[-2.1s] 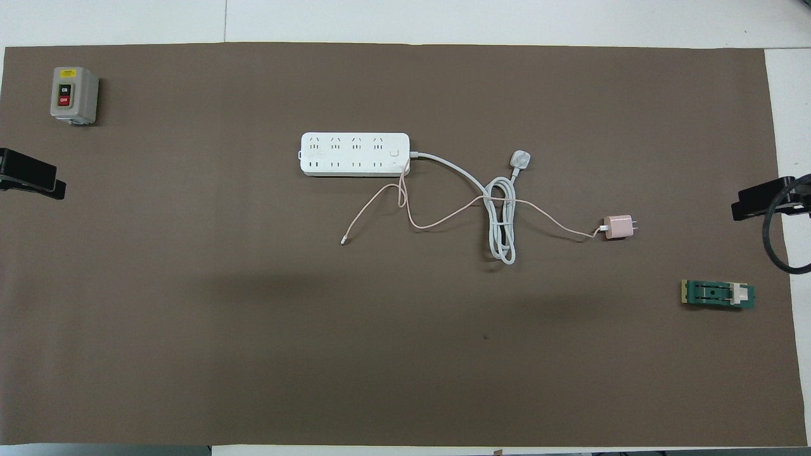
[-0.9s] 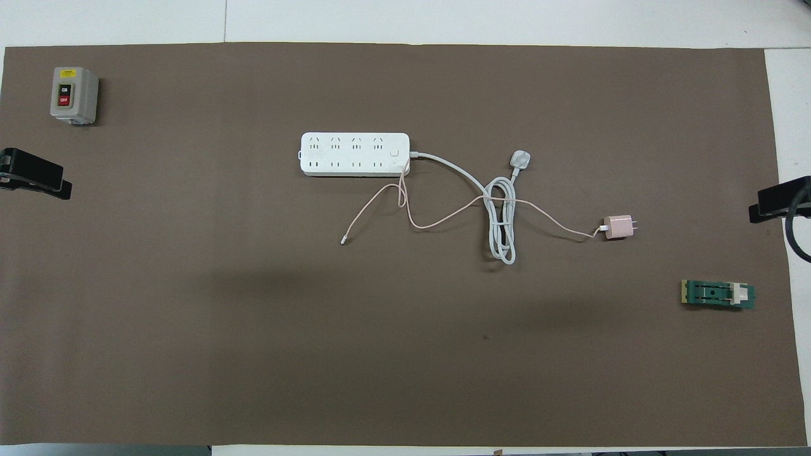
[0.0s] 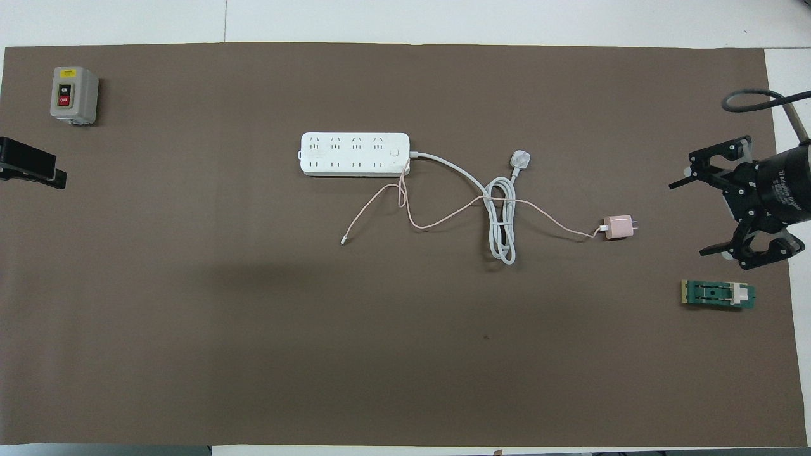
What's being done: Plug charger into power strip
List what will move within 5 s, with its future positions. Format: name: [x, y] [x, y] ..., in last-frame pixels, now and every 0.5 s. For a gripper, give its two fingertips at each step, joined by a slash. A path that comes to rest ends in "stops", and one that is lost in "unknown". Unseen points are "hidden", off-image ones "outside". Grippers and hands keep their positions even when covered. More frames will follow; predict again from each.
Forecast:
pink charger with cable: [618, 227] [618, 227] [618, 227] [618, 227] [618, 227] [618, 227] [618, 226] [605, 217] [573, 196] [510, 193] [457, 192]
robot's left gripper: [56, 181]/outside [118, 175]/[61, 177] [186, 155]/[150, 168] [223, 99]/[222, 130] [259, 132]/[270, 149] [307, 164]/[317, 179] [344, 178]/[352, 196] [366, 184]/[372, 200] stops
robot's right gripper: [705, 247]/[676, 187] [665, 233]/[654, 179] [662, 247]/[651, 196] [653, 249]/[643, 204] [643, 244]/[635, 200] [630, 245]/[623, 203] [619, 238]/[615, 211] [618, 233]/[614, 211] [577, 206]/[575, 181] [509, 211]/[508, 185] [444, 204]/[446, 177]

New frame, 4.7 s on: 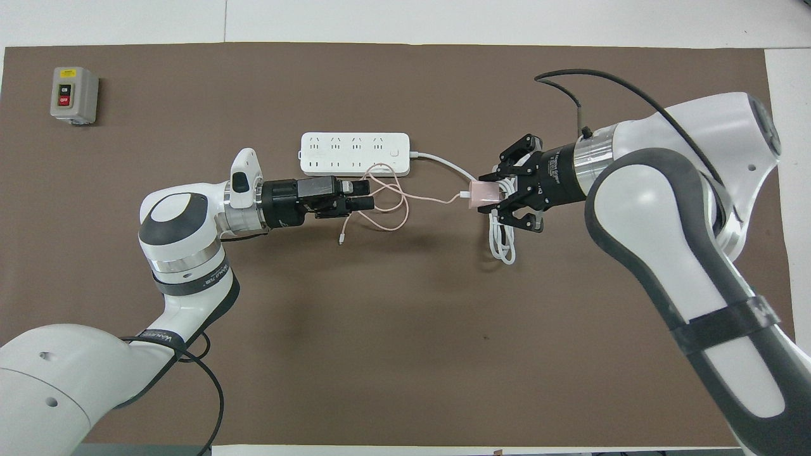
pink charger with cable: [484, 194] [441, 191] [401, 188] [387, 184] [374, 185] stops
robot's right gripper: [482, 208]/[482, 182] [428, 203]/[431, 176] [397, 203]/[400, 178] [384, 196]/[387, 171] [369, 201]/[372, 176] stops

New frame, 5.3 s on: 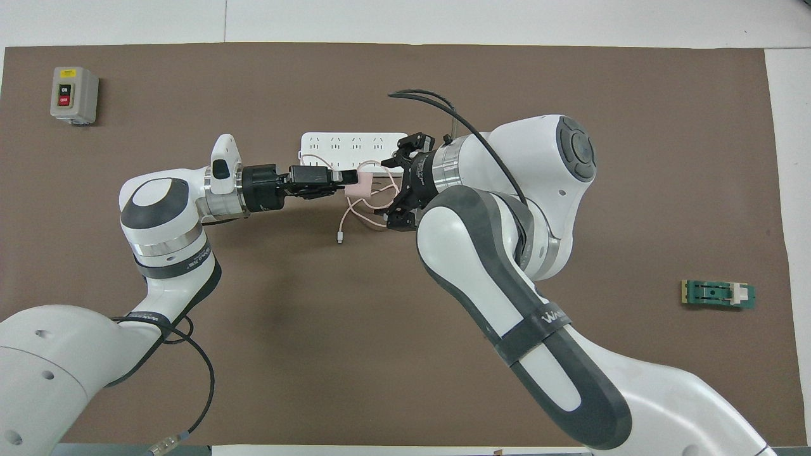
pink charger with cable: [359, 184] [301, 174] [201, 194] [152, 209] [118, 200] [111, 199] [125, 183] [156, 160] [225, 134] [267, 134] [293, 141]
robot's left gripper: [356, 174]/[357, 178] [304, 158]/[300, 165] [208, 177]/[196, 184] [160, 194]/[143, 200] [126, 184]/[107, 190] [113, 183]/[94, 195] [90, 178]/[71, 193] [159, 142]/[149, 162] [220, 123]/[219, 141] [259, 125]/[259, 141] [287, 131]/[287, 147]
robot's right gripper: [380, 209]/[386, 166] [451, 207]/[443, 154] [596, 221]/[557, 178] [726, 225]/[666, 197] [755, 232]/[691, 211] [759, 224]/[695, 216] [779, 225]/[716, 220] [786, 221]/[722, 215] [790, 221]/[725, 213] stops

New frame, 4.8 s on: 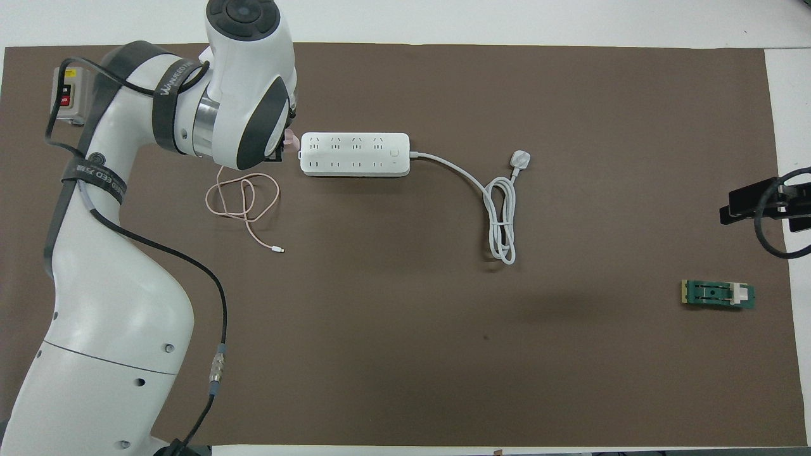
pink charger with cable: [286, 139] [301, 143] hidden hidden hidden hidden hidden hidden hidden [312, 161] [311, 161]
robot's left gripper: [278, 133]/[278, 148] [292, 134]/[293, 149] [298, 140]/[298, 155] [298, 143]/[299, 157] [299, 143]/[300, 157] [308, 145]/[308, 160] [312, 149]/[312, 164] [308, 151]/[307, 165] stops

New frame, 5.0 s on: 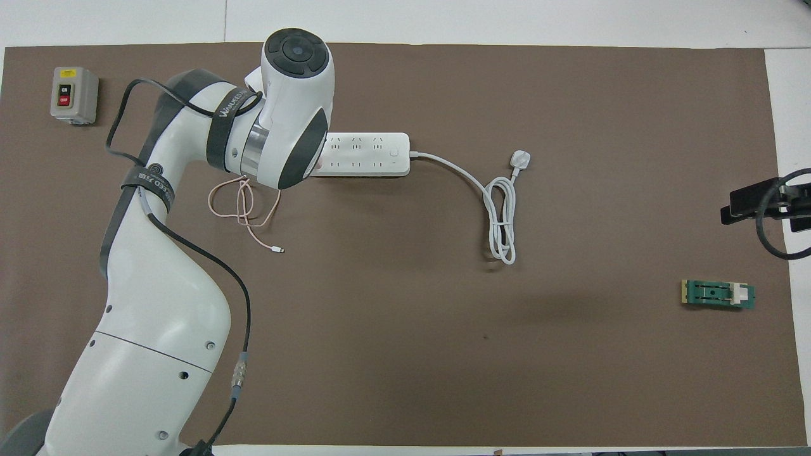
robot's left gripper: [303, 150]/[302, 164] [305, 151]/[303, 166] [306, 152]/[304, 166] [309, 156]/[306, 178] [293, 131]/[285, 176] [226, 105]/[207, 157] [78, 94]/[28, 138] outside outside [47, 188]/outside [66, 198]/outside

